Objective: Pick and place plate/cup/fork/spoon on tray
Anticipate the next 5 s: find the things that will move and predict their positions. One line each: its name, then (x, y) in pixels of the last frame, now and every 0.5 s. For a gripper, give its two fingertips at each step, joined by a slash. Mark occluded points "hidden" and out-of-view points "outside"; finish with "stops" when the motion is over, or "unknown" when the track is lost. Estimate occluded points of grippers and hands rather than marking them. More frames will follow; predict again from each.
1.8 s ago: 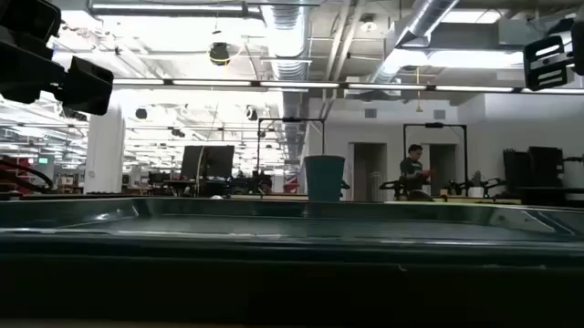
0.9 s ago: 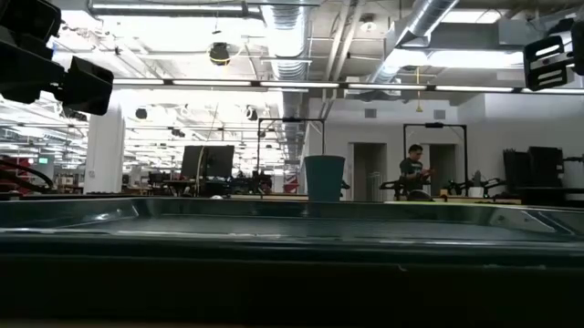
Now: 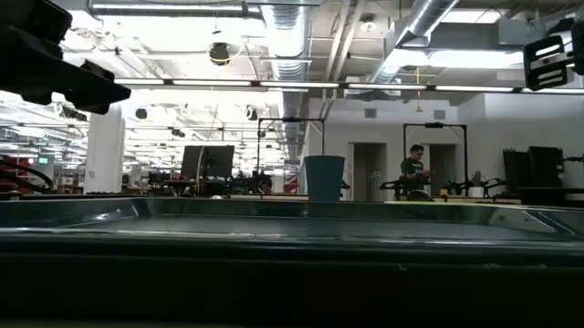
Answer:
robot's left gripper: (128, 93)/(98, 83) (135, 97)/(113, 86) (145, 46)/(129, 19) (150, 62)/(148, 33) (150, 65)/(152, 37) (161, 43)/(151, 5) (215, 49)/(224, 19) (231, 121)/(252, 114) (233, 194)/(256, 195) (233, 214)/(252, 215) (240, 209)/(245, 210)
robot's right gripper: outside outside outside outside/(577, 20) outside outside outside (482, 14)/(473, 31) stops

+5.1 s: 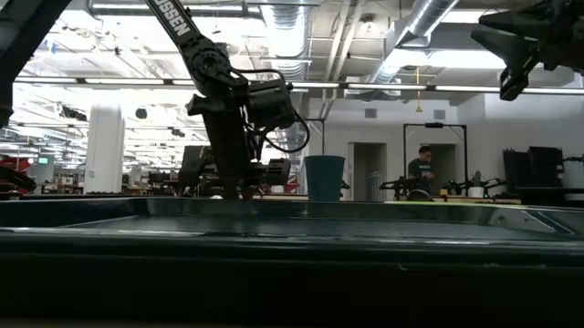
fork with orange handle: hidden (245, 173) (284, 108) (324, 43) (395, 27) (389, 71) (420, 112) (447, 137) (443, 188) (439, 218) (451, 227)
robot's left gripper: (241, 208)/(246, 208) (246, 173)/(252, 173) (288, 131)/(295, 127) (318, 42)/(324, 32) (408, 21)/(420, 9) (408, 100)/(423, 94) (418, 99)/(431, 92) (434, 150)/(448, 142) (431, 203)/(445, 196) (424, 239)/(439, 233) (433, 238)/(483, 221)
robot's right gripper: (481, 17)/(472, 34) (480, 21)/(471, 38) (474, 29)/(468, 45) (473, 37)/(466, 52) (471, 46)/(465, 61) (471, 47)/(465, 62) (471, 53)/(465, 69) (469, 68)/(465, 83) stops

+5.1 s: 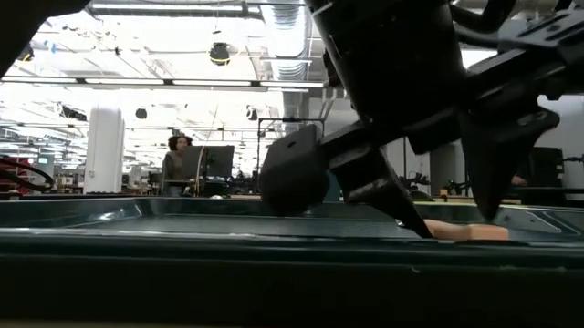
fork with orange handle: (454, 228) (454, 228) (454, 228) (454, 228) (454, 228) (454, 228) (454, 228) (454, 228) (454, 228) (461, 228) (468, 228)
robot's left gripper: (431, 230)/(486, 213) (422, 189)/(479, 168) (375, 122)/(424, 105) (308, 150)/(309, 150) (300, 110)/(300, 110) outside (182, 94)/(182, 94) (194, 183)/(194, 183) (185, 220)/(185, 220) (187, 239)/(187, 239) (190, 239)/(190, 239)
robot's right gripper: (470, 69)/(465, 84) (470, 66)/(465, 81) (482, 53)/(473, 72) (481, 72)/(480, 74) (459, 53)/(459, 54) (454, 40)/(454, 41) (454, 77)/(454, 78) (429, 82)/(429, 83) (430, 147)/(430, 148) (426, 199)/(426, 199) (430, 215)/(430, 215)

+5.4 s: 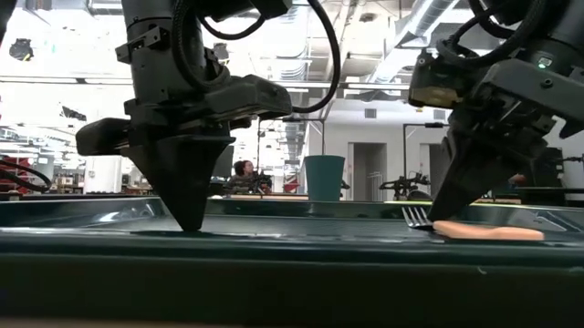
fork with orange handle: (474, 229) (478, 229) (468, 228) (484, 229) (507, 230) (513, 230) (524, 228) (527, 228) stops
robot's left gripper: (195, 239)/(195, 239) (199, 238)/(199, 238) (200, 238)/(200, 238) (201, 237)/(201, 237) (201, 237)/(201, 237) (202, 237)/(202, 237) (206, 236)/(206, 236) (209, 236)/(209, 236) (202, 235)/(202, 235) (196, 234)/(196, 234) (226, 179)/(226, 179)
robot's right gripper: (430, 218)/(430, 218) (424, 202)/(424, 203) (432, 214)/(432, 214) (453, 225)/(453, 225) (479, 238)/(479, 238) (489, 244)/(488, 243) (497, 218)/(496, 217) (486, 164)/(485, 164) (548, 189)/(546, 190) (556, 181)/(554, 182) (552, 179)/(549, 180)

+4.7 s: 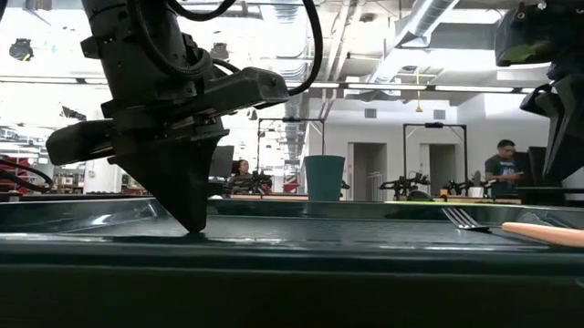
robot's left gripper: (198, 232)/(198, 232) (219, 121)/(219, 121) (214, 47)/(228, 49) (194, 129)/(211, 129) (191, 166)/(208, 162) (193, 184)/(211, 181) (193, 208)/(211, 206) (196, 214)/(197, 214) (207, 188)/(208, 188) (210, 167)/(212, 167) (197, 207)/(219, 206)
robot's right gripper: (556, 180)/(553, 180) (547, 173)/(542, 174) (502, 167)/(493, 171) (485, 146)/(482, 157) (503, 117)/(502, 135) (498, 104)/(496, 124) (498, 104)/(495, 123) (497, 103)/(495, 122) (465, 87)/(466, 107) (392, 86)/(399, 102) (392, 86)/(398, 102)

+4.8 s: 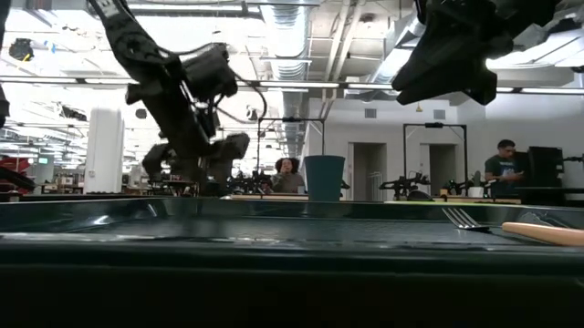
spoon with orange handle: (217, 199) (217, 199) (213, 195) (211, 172) (222, 126) (227, 108) (227, 108) (226, 122) (218, 190) (215, 217) (215, 217)
robot's left gripper: (210, 186)/(224, 185) (192, 213)/(208, 214) (201, 210)/(202, 210) (217, 176)/(217, 176) (230, 127)/(231, 127) (236, 105)/(236, 105) (235, 108)/(235, 108) (236, 107)/(236, 107) (233, 111)/(233, 111) (228, 135)/(233, 130) (244, 186)/(258, 177)
robot's right gripper: (391, 86)/(398, 101) (393, 86)/(399, 102) (393, 86)/(399, 101) (381, 90)/(388, 104) (326, 68)/(337, 86) (274, 64)/(291, 87) (249, 82)/(268, 99) (254, 92)/(271, 108) (264, 105)/(266, 106) (322, 116)/(328, 122) (319, 125)/(332, 134)

